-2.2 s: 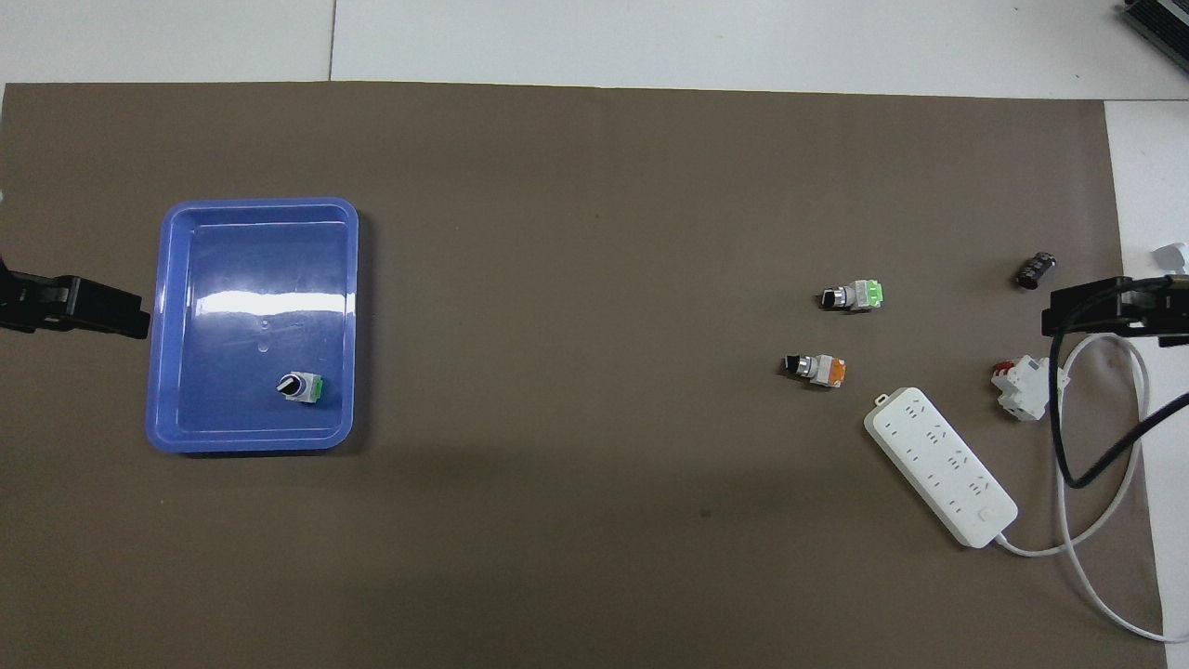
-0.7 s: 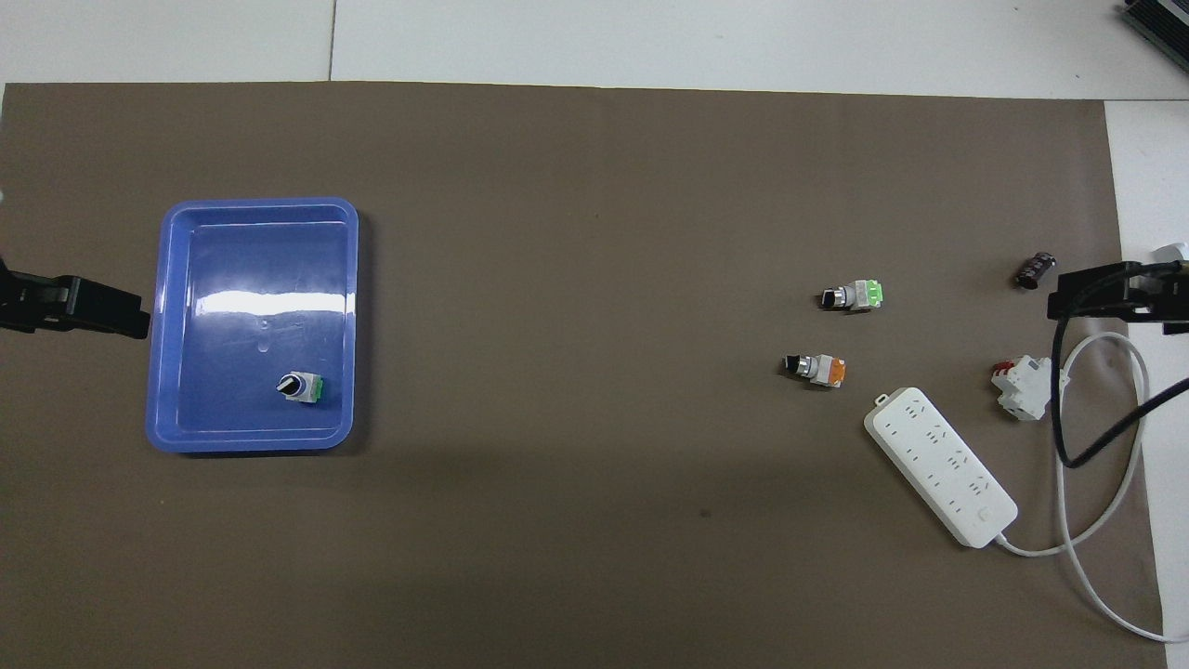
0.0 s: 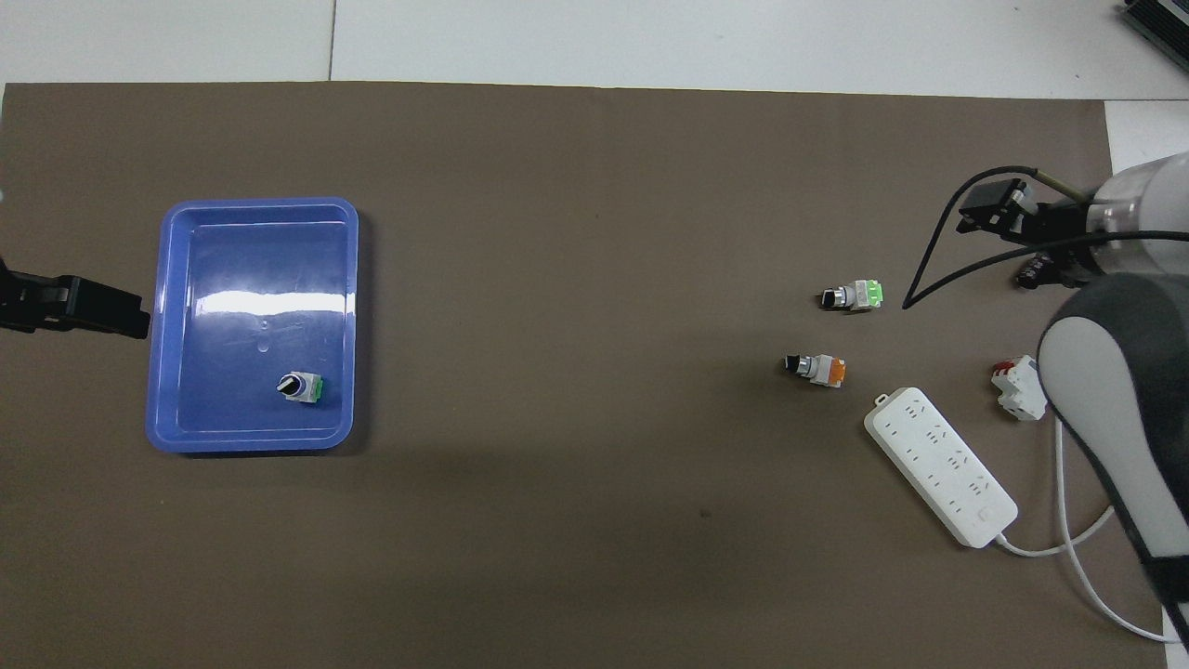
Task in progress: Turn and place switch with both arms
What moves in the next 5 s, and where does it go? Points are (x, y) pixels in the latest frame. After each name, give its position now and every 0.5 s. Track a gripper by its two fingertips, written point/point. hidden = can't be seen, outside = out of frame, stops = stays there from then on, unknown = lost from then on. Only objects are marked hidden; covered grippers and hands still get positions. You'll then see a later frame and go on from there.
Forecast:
rotary switch with orange base: (816, 370) (816, 370) (816, 370) (816, 370) (816, 370) (816, 373) (786, 334) (720, 290) (600, 280) (501, 296) (488, 306)
robot's left gripper: (136, 324)/(31, 320) (136, 324)/(31, 320) (136, 324)/(31, 320) (136, 324)/(31, 320) (136, 324)/(31, 320) (136, 324)/(31, 320) (136, 324)/(31, 320) (138, 327)/(33, 322) (173, 344)/(73, 338) (274, 302)/(200, 333) (370, 257)/(324, 323)
robot's right gripper: (1039, 269)/(966, 222) (901, 297)/(869, 231) (853, 361)/(841, 295) (824, 390)/(823, 324) (826, 399)/(827, 335) (821, 390)/(820, 359) (817, 359)/(814, 331) (723, 300)/(721, 265) (601, 305)/(601, 265) (501, 325)/(505, 282) (493, 333)/(496, 290)

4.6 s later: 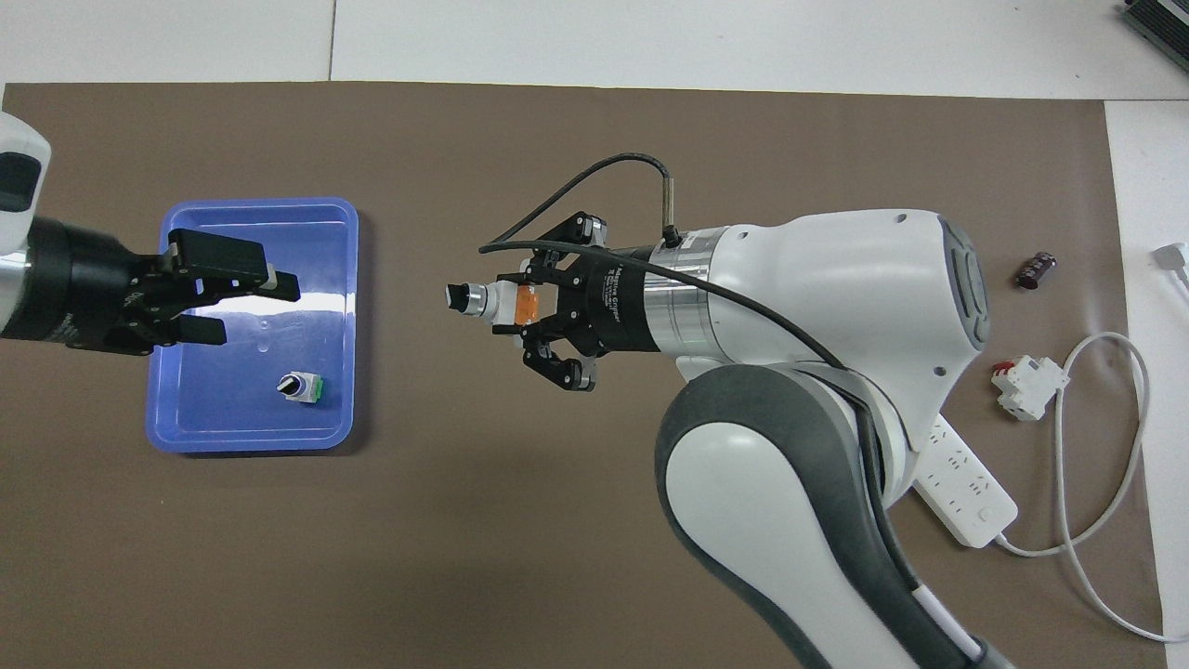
rotary switch with orange base: (492, 301) (487, 307) (483, 312) (483, 312) (483, 312) (481, 313) (475, 317) (464, 330) (458, 337) stops
robot's left gripper: (290, 288)/(221, 329) (391, 255)/(347, 323) (434, 267)/(408, 314) (450, 286)/(431, 317) (443, 298)/(439, 306) (443, 300)/(438, 304) (440, 306)/(434, 306) (426, 323)/(420, 320) (419, 333)/(414, 327) stops
robot's right gripper: (499, 327)/(503, 284) (491, 334)/(494, 292) (489, 337)/(492, 294) (488, 337)/(491, 295) (489, 337)/(492, 294) (488, 338)/(490, 296) (484, 341)/(486, 299) (472, 354)/(473, 312) (466, 361)/(468, 319) stops

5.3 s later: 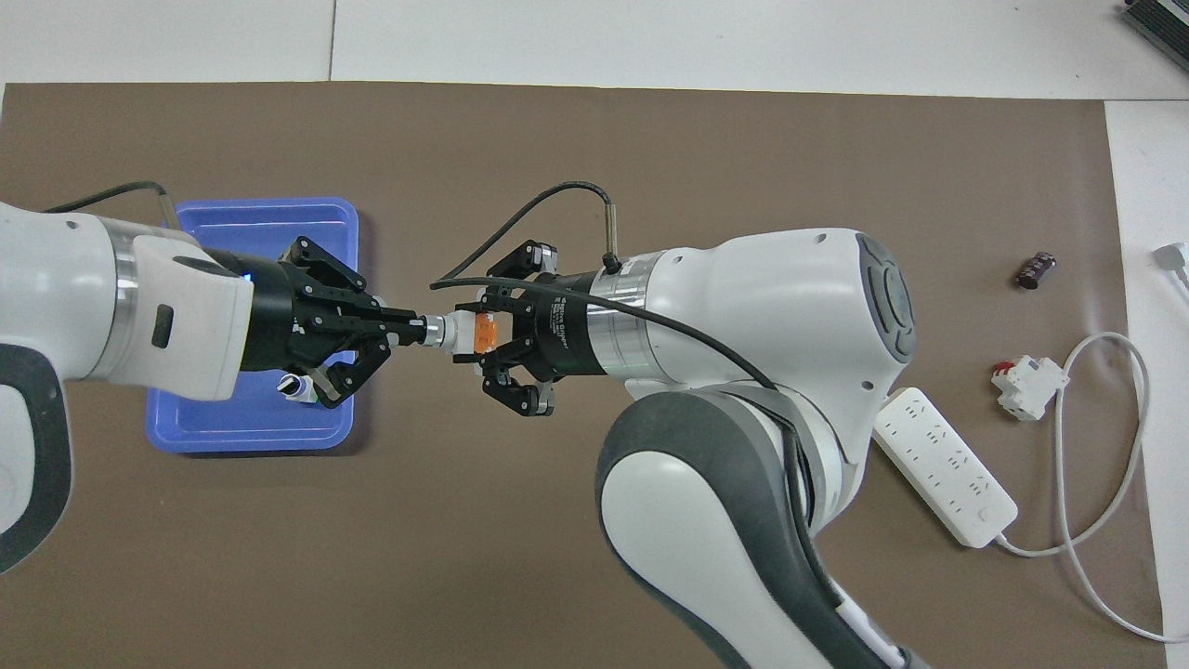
rotary switch with orange base: (451, 331) (425, 324) (374, 296) (301, 261) (264, 270) (268, 311) (278, 324) stops
robot's left gripper: (409, 330)/(406, 321) (388, 326)/(385, 317) (336, 297)/(332, 288) (271, 257)/(267, 249) (220, 272)/(216, 265) (238, 310)/(235, 304) (254, 321)/(254, 310) (271, 347)/(244, 282) (275, 350)/(204, 321) (232, 326)/(146, 317) (135, 295)/(29, 290)
robot's right gripper: (461, 355)/(462, 313) (477, 366)/(478, 308) (575, 394)/(554, 295) (728, 325)/(668, 254) (897, 271)/(816, 234) (1058, 282)/(962, 266) (1161, 310)/(1052, 300) (1146, 316)/(1038, 307) stops

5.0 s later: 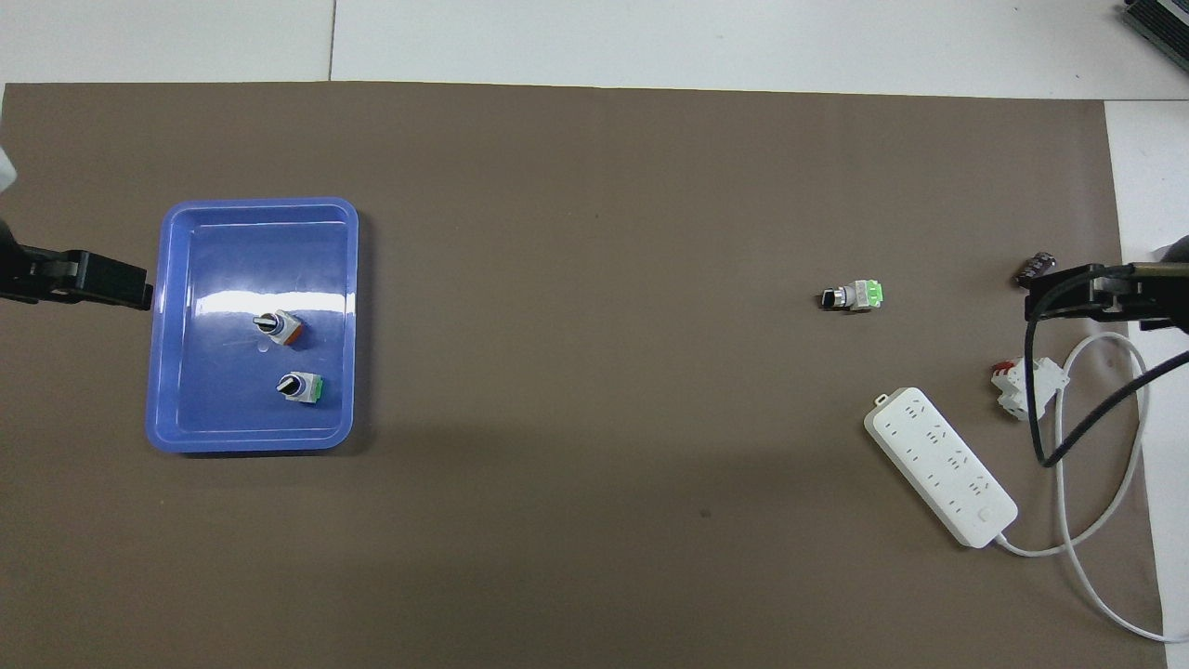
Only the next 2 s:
robot's left gripper: (140, 296)/(34, 290) (103, 298)/outside (109, 319)/(3, 319) (101, 320)/outside (92, 318)/outside

